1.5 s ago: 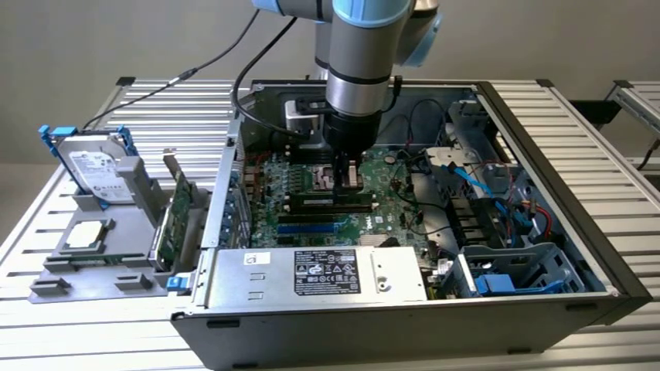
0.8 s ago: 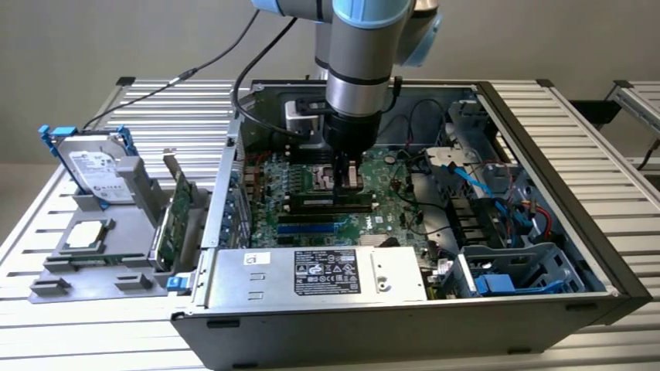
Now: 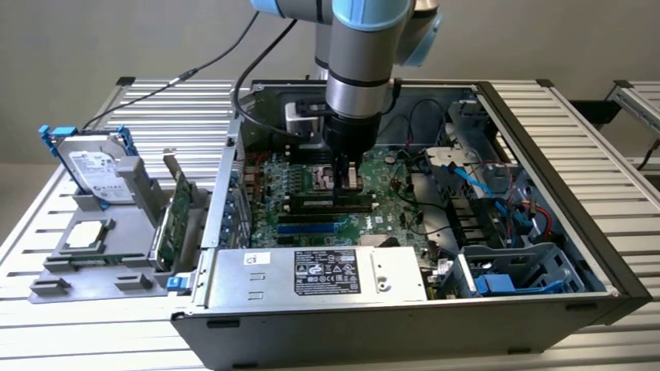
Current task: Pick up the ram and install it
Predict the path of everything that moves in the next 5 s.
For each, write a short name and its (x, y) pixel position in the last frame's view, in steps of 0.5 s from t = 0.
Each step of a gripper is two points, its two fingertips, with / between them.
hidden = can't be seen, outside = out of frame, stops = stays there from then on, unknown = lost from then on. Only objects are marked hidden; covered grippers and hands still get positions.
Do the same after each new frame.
gripper: (339, 200)/(339, 202) (339, 202)/(339, 203) (338, 201)/(339, 206) (337, 196)/(340, 210) (336, 192)/(340, 210) (335, 187)/(339, 205) (334, 180)/(338, 198) (335, 181)/(337, 195) (335, 186)/(337, 191) stops

